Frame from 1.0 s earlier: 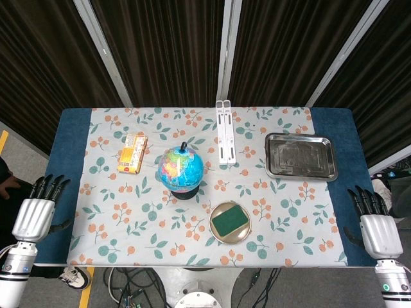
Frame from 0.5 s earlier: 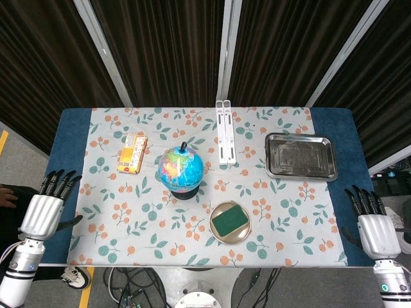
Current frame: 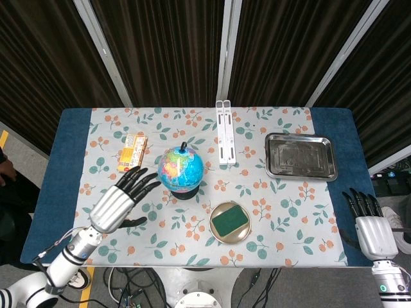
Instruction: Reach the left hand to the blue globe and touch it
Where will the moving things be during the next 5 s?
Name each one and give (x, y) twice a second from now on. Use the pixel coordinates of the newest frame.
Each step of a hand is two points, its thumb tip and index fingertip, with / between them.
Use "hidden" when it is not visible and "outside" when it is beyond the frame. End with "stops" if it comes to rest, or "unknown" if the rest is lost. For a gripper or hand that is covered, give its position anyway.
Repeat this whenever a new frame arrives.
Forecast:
left robot hand: (146, 219)/(161, 183) (166, 214)/(184, 181) (166, 210)/(183, 177) (155, 207)/(169, 171) (148, 203)/(159, 166) (175, 214)/(195, 180) (171, 210)/(189, 177) (164, 208)/(180, 173) (161, 206)/(175, 171) (162, 207)/(176, 172) (170, 210)/(187, 176)

